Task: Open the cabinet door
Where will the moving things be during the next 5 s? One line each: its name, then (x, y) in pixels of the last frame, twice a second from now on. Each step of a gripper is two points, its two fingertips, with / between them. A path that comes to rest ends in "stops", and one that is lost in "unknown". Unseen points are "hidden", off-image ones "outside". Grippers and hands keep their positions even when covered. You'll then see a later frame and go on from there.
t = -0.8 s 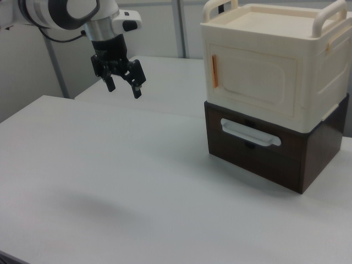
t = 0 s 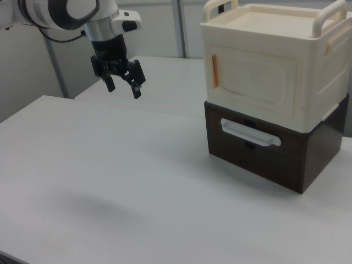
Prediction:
cream cabinet door with orange handle: (252, 79) (252, 79) (252, 79) (252, 79) (252, 79) (252, 79) (253, 80) (254, 80) (256, 84) (259, 89) (265, 97)
gripper: (138, 97)/(114, 91) (141, 97)/(117, 91) (178, 84)/(153, 80) (214, 73)/(191, 69) (220, 67)/(201, 62) (224, 66)/(208, 61) (215, 62)/(212, 61) (215, 62)/(212, 61) (212, 72)/(209, 70) (209, 79)/(205, 78) (213, 97)/(206, 94)

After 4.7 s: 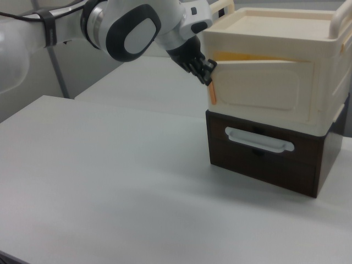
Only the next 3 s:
cream cabinet door with orange handle: (260, 90) (268, 101) (276, 111) (288, 120) (302, 124) (307, 125) (304, 125)
gripper: (210, 83)/(207, 82) (222, 107)/(208, 99) (262, 134)/(231, 116) (294, 148)/(255, 127) (208, 93)/(175, 79) (149, 79)/(124, 68) (125, 93)/(101, 85)

